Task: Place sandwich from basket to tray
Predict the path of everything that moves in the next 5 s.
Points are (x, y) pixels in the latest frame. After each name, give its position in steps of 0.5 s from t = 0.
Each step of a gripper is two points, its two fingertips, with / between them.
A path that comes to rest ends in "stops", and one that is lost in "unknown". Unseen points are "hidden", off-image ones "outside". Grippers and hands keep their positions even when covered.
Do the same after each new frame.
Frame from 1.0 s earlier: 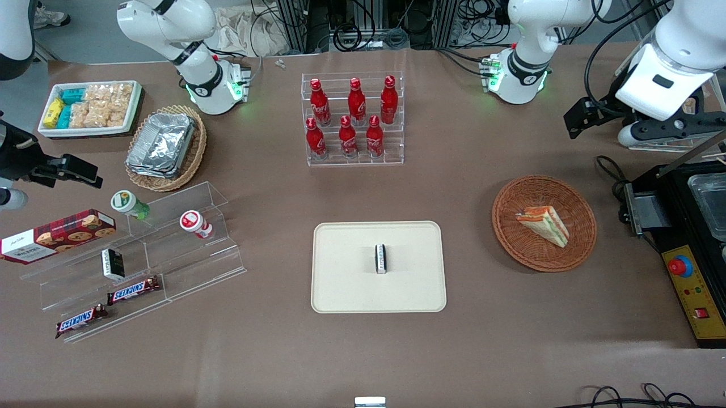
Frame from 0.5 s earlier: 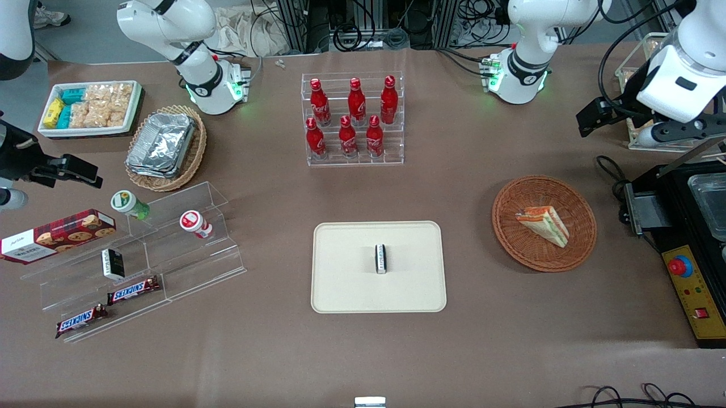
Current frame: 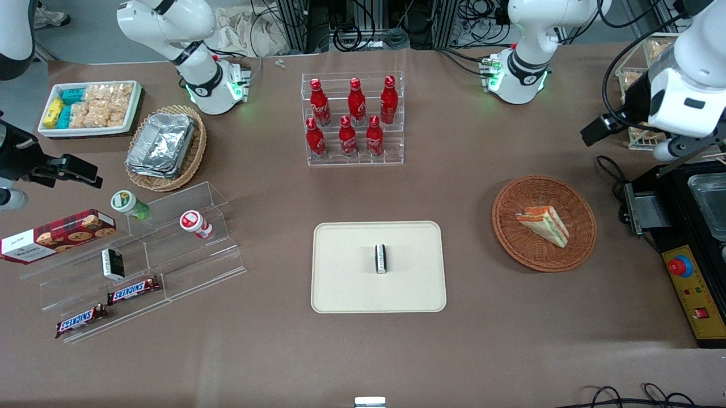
wrapped triangular sandwich: (544, 224) (544, 224) (544, 224) (544, 224) (544, 224) (544, 224) (546, 225) (548, 227) (548, 213) (492, 221) (448, 238)
gripper: (587, 144)/(629, 124) (588, 176)/(617, 150) (577, 191)/(594, 164) (552, 211)/(568, 186) (541, 220)/(557, 196) (540, 224)/(556, 200) (537, 230)/(552, 207) (542, 228)/(547, 219) (542, 210)/(548, 205) (486, 210)/(493, 208) (438, 221)/(446, 221)

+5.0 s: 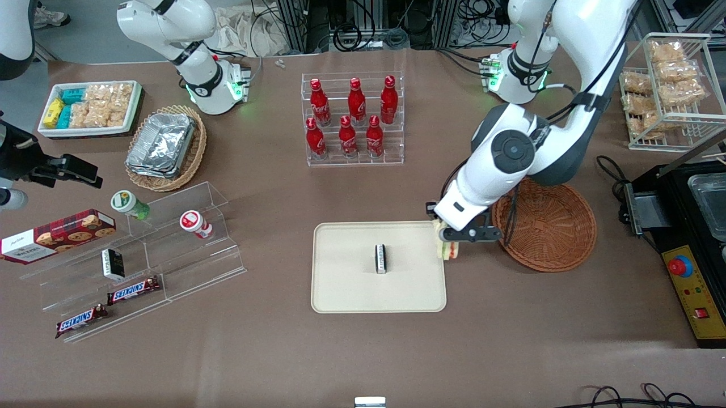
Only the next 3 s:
wrapped triangular sandwich: (447, 238) (433, 249) (423, 257) stops
gripper: (438, 221)/(445, 221) (419, 240)/(426, 241) (419, 247)/(426, 248) (417, 247)/(431, 248) (411, 247)/(441, 248) (427, 233)/(463, 231) (529, 194)/(572, 193)

